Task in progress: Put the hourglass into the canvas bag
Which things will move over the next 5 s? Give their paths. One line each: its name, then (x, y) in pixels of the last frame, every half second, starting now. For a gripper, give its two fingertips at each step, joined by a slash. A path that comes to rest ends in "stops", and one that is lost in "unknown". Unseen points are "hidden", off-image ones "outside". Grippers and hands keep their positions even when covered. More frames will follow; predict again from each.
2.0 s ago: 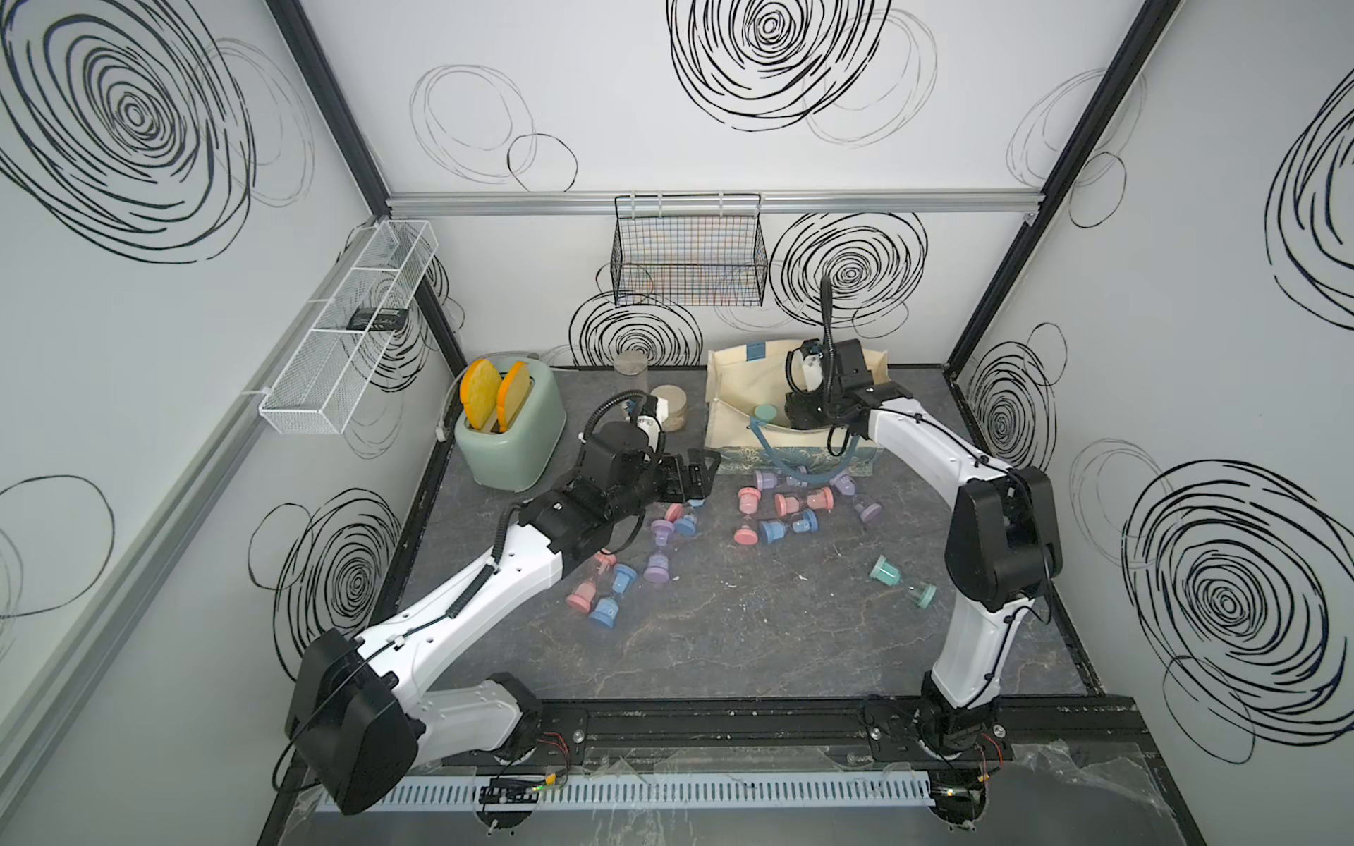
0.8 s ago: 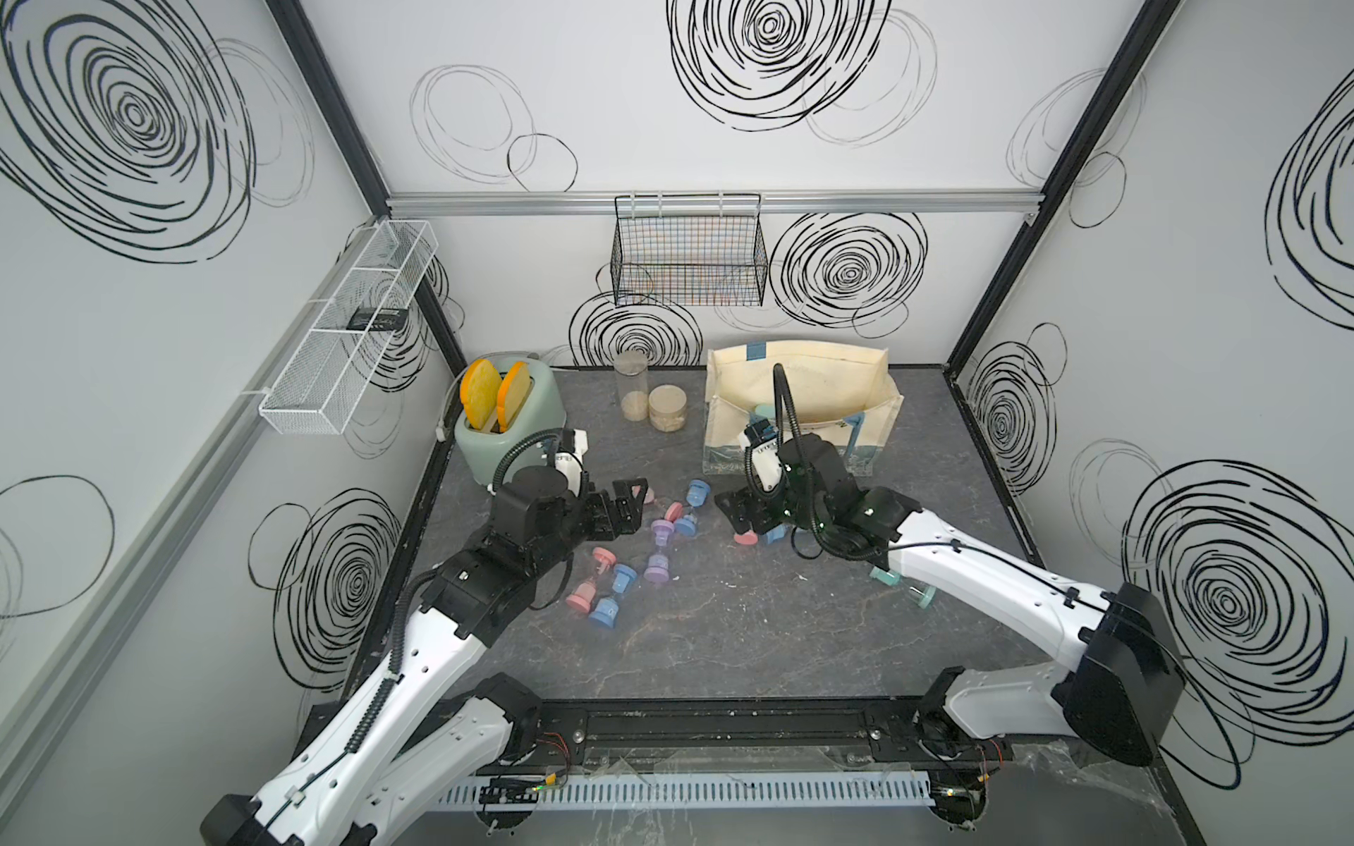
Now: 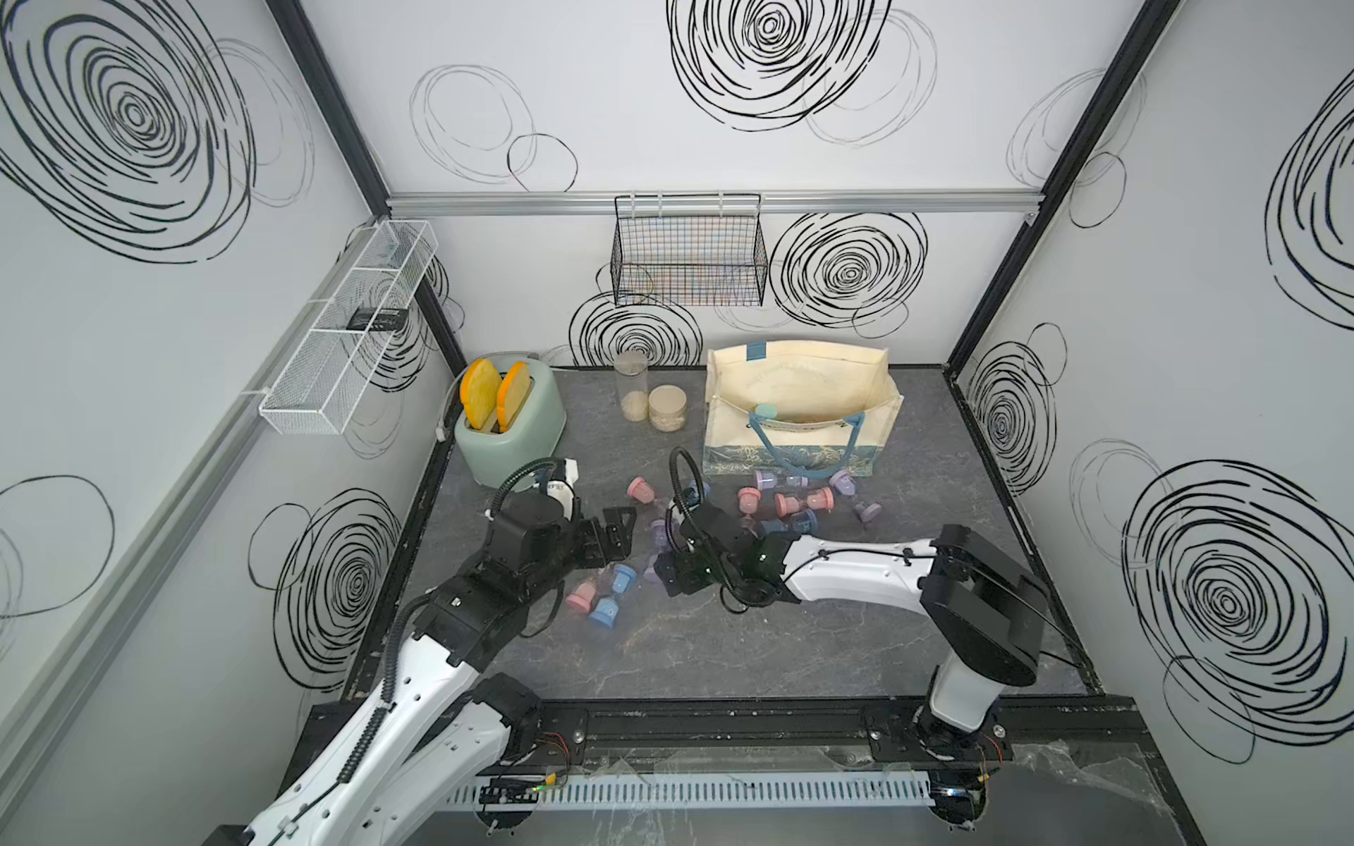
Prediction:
purple hourglass: (660, 552) hidden hidden hidden hidden hidden hidden (700, 476) (758, 398) (786, 368) (779, 376)
left gripper: (635, 510)/(628, 552) (632, 512)/(625, 555) (630, 514)/(624, 556) (630, 513)/(624, 556) (630, 512)/(624, 556) (632, 512)/(626, 555) (635, 501)/(630, 544) (639, 482)/(633, 527) (669, 464)/(660, 509) (698, 460)/(689, 501) (711, 461)/(700, 501)
right gripper: (669, 590)/(656, 558) (661, 587)/(652, 552) (662, 590)/(652, 554) (669, 598)/(655, 559) (674, 601)/(660, 561) (681, 603)/(665, 565) (697, 580)/(680, 543) (717, 537)/(698, 503) (767, 459)/(749, 428) (789, 420)/(775, 395) (781, 427)/(769, 405)

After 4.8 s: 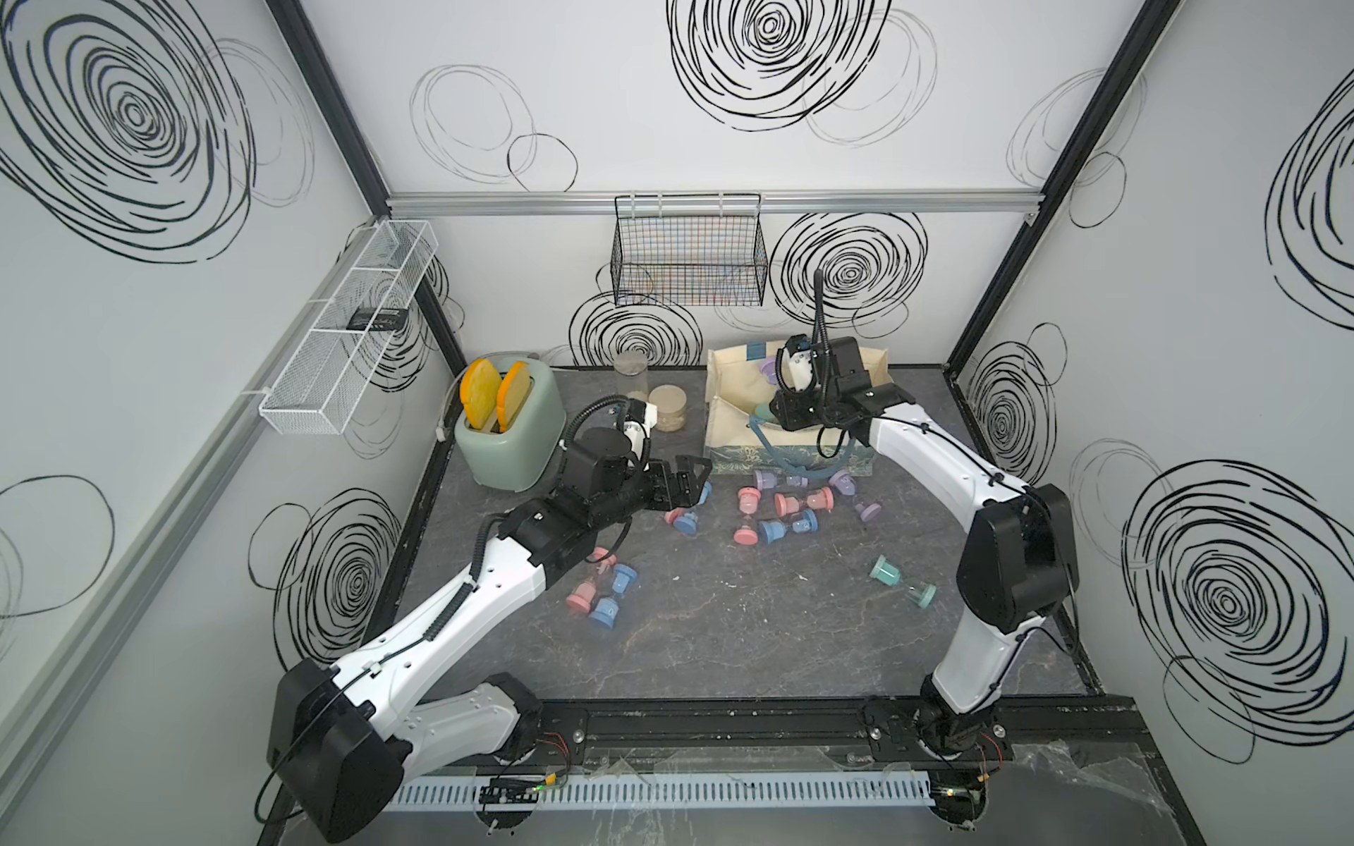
left gripper: (711, 461)/(700, 501) (711, 461)/(700, 501) (706, 458)/(694, 500) (687, 458)/(675, 502) (653, 469)/(644, 515) (641, 492)/(634, 537) stops
right gripper: (783, 423)/(770, 400) (779, 434)/(768, 412) (777, 420)/(767, 394) (754, 439)/(740, 408) (713, 515)/(694, 484) (694, 541)/(681, 512) stops

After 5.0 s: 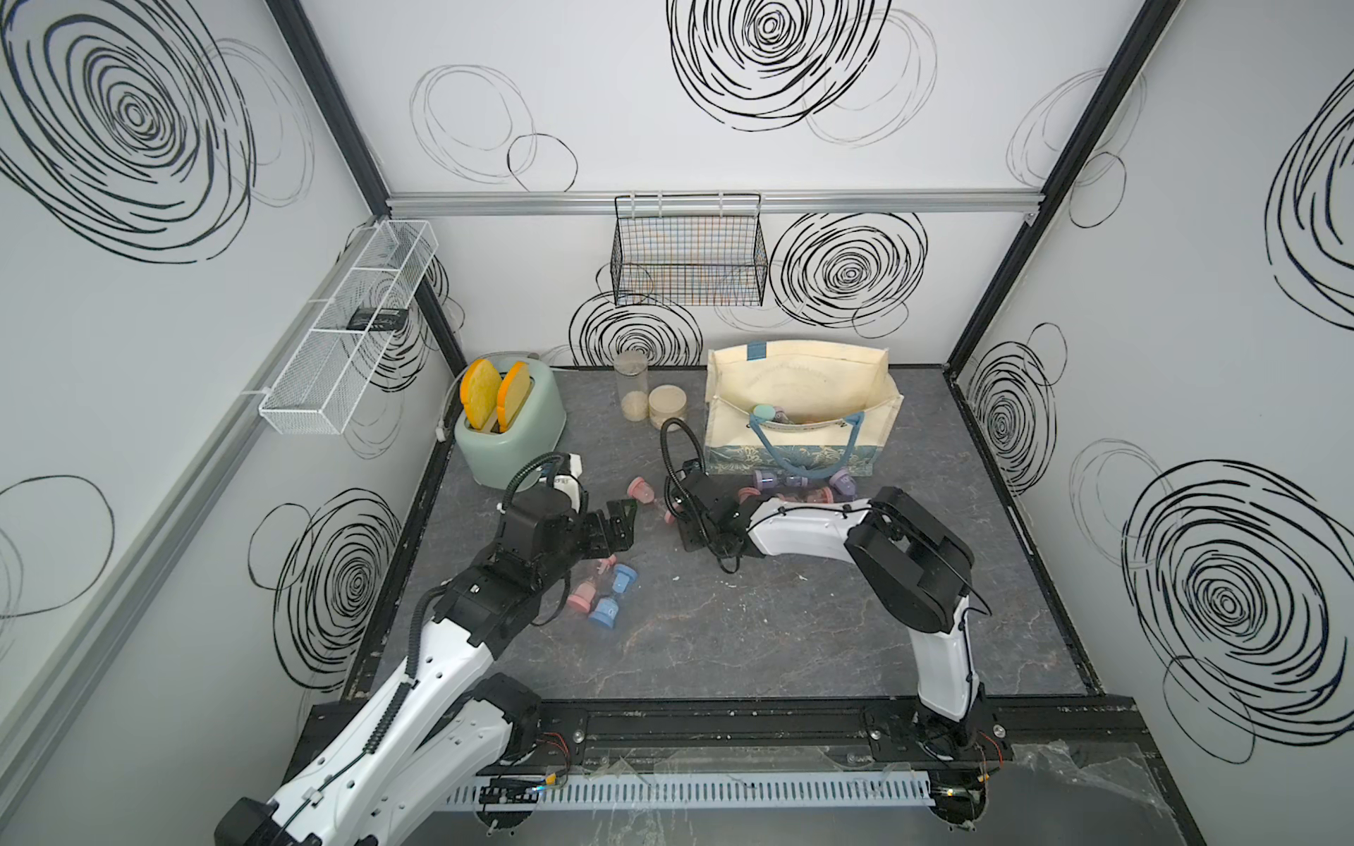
blue hourglass: hidden (696, 484) (713, 440) (787, 379) (815, 370) (816, 384) hidden hidden hidden hidden hidden
left gripper: (637, 501)/(630, 546) (637, 495)/(630, 539) (643, 474)/(637, 520) (656, 463)/(647, 508) (685, 457)/(677, 501) (700, 462)/(688, 503) (702, 463)/(690, 503) (701, 462)/(688, 503) (692, 461)/(679, 505) (686, 478)/(674, 522) (695, 491)/(683, 535)
right gripper: (685, 546)/(675, 514) (696, 535)/(685, 503) (721, 503)/(704, 470) (785, 442)/(770, 408) (810, 421)/(800, 393) (809, 426)/(801, 402) (809, 428)/(803, 404) (812, 421)/(805, 393) (802, 442)/(792, 409) (790, 506)/(777, 474) (797, 532)/(786, 504)

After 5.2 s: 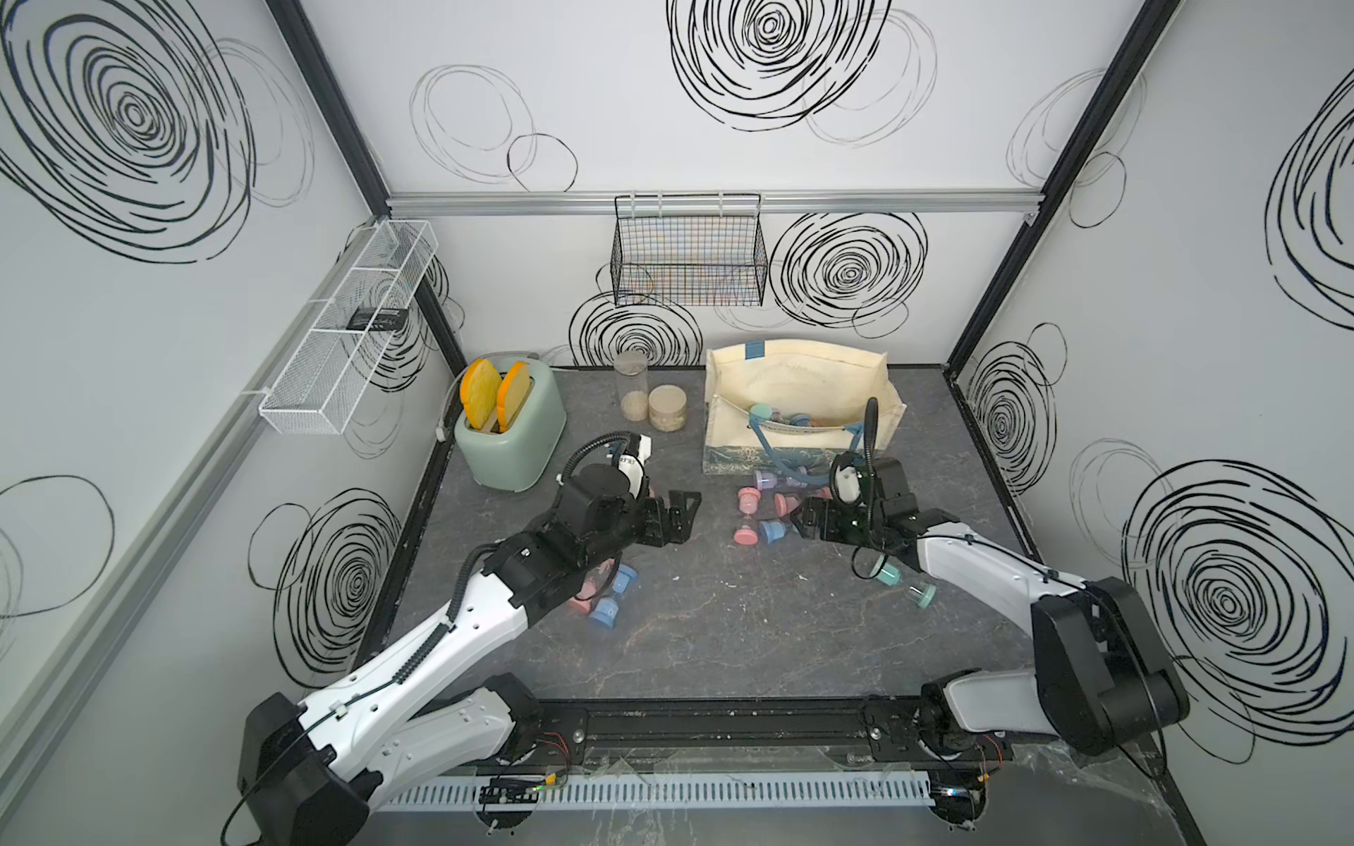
blue hourglass: (789, 527) (789, 527) (768, 529) (745, 539) (743, 538) (740, 539) (736, 542) (734, 542) (735, 530) (762, 469) (806, 381)
pink hourglass: (747, 516) (747, 516) (734, 514) (704, 510) stops
left gripper: (700, 495)/(688, 539) (704, 495)/(692, 539) (702, 495)/(690, 537) (698, 493)/(685, 539) (698, 493)/(685, 539) (698, 493)/(685, 539) (698, 493)/(685, 539) (698, 493)/(685, 539) (694, 492)/(683, 538) (697, 482)/(686, 528) (707, 467)/(694, 514)
right gripper: (802, 537)/(791, 512) (795, 537)/(785, 512) (772, 552)/(762, 527) (753, 584)/(736, 554) (750, 575)/(732, 547) (749, 576)/(730, 548) (749, 585)/(730, 555) (750, 588)/(731, 558) (755, 579)/(734, 549) (778, 524)/(758, 492) (812, 442)/(795, 406)

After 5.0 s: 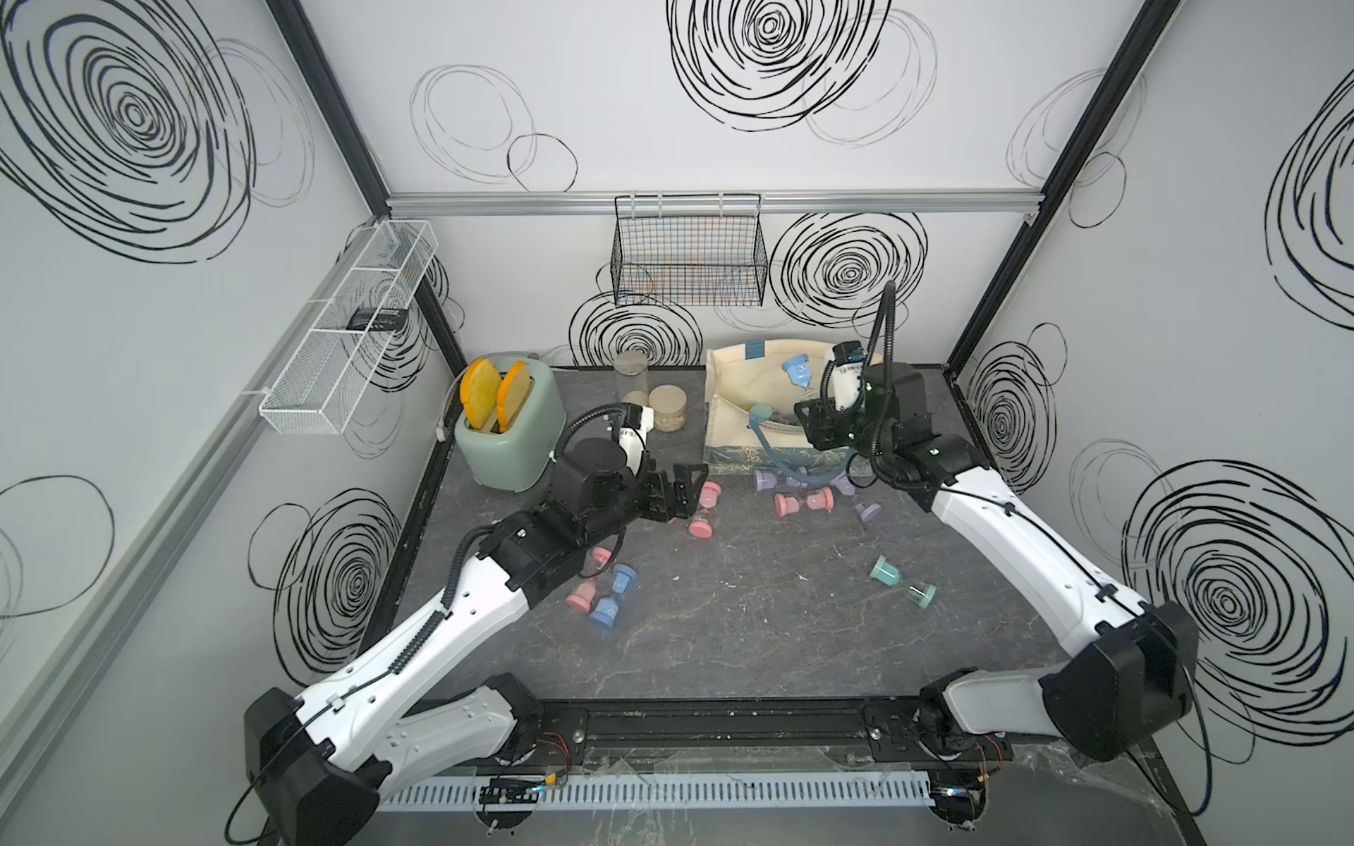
teal hourglass: (903, 582) (903, 582) (903, 582) (903, 582) (903, 582) (903, 582) (903, 582) (903, 582) (902, 583) (893, 599) (881, 597)
left gripper: (707, 467)/(694, 514) (720, 470)/(706, 513) (724, 470)/(709, 511) (719, 467)/(705, 510) (712, 464)/(699, 510) (716, 478)/(701, 525) (722, 499)/(704, 546) (726, 506)/(707, 551) stops
right gripper: (812, 442)/(795, 406) (801, 424)/(790, 399) (792, 425)/(783, 402) (797, 424)/(788, 398) (806, 418)/(796, 387) (827, 463)/(828, 432) (850, 519)/(866, 490) (877, 544)/(903, 528) (887, 561)/(933, 619) (877, 563)/(934, 632) (862, 557)/(920, 621)

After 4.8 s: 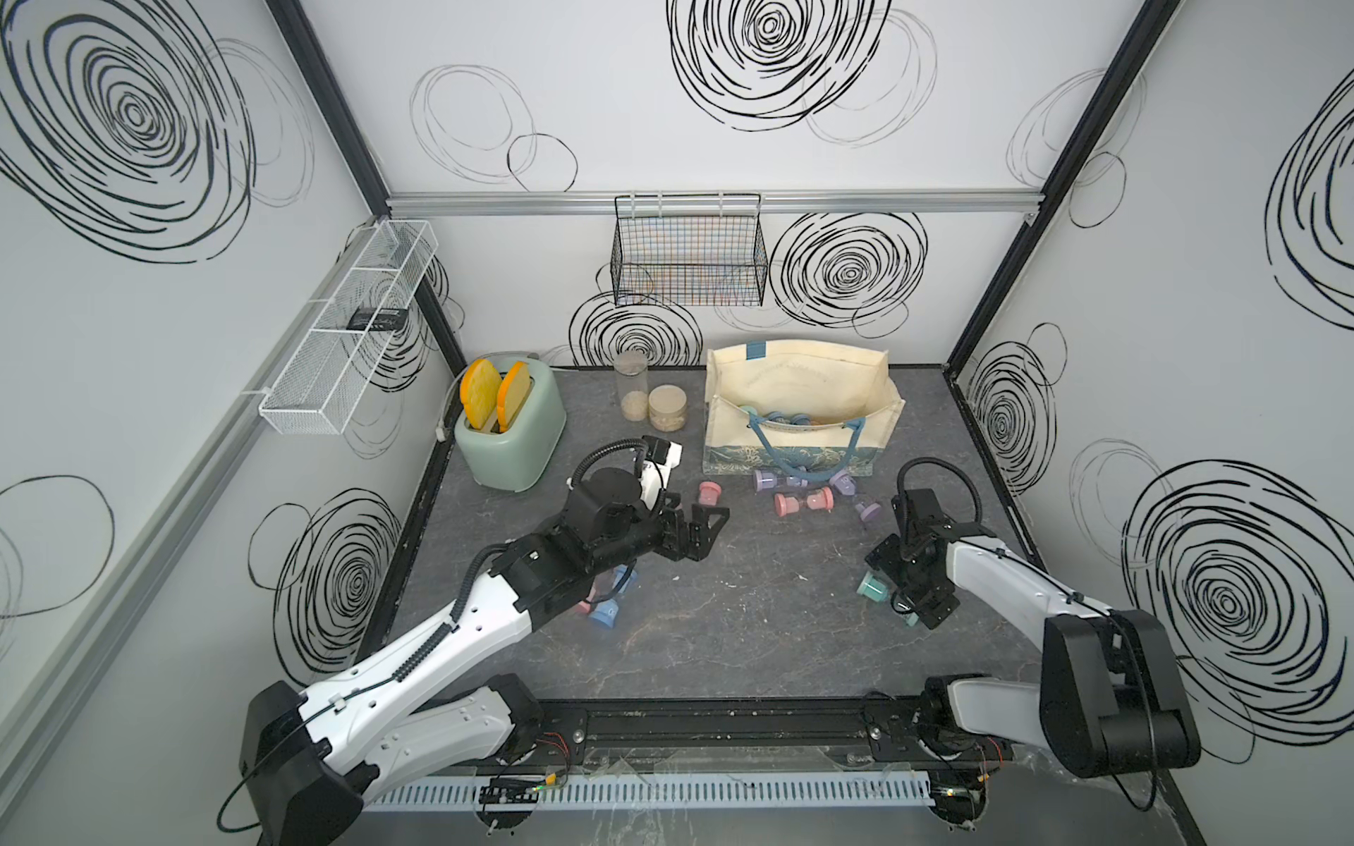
teal hourglass: (891, 601) (867, 593) (839, 583) (812, 575) (800, 578) (794, 572) hidden hidden (793, 514) (807, 454) (811, 390)
left gripper: (730, 510)/(707, 556) (730, 510)/(707, 556) (729, 508)/(707, 555) (726, 508)/(705, 554) (721, 509)/(701, 556) (719, 510)/(700, 556) (719, 510)/(700, 556) (719, 510)/(700, 556) (716, 505)/(699, 552) (721, 488)/(704, 535) (721, 468)/(706, 515)
right gripper: (867, 558)/(929, 624) (853, 554)/(906, 616) (831, 551)/(880, 610) (803, 550)/(851, 595) (778, 564)/(804, 593) (770, 577)/(777, 610) (774, 581)/(782, 619) (774, 578)/(781, 614) (777, 545)/(790, 576) (789, 475)/(805, 508) (791, 410)/(806, 442)

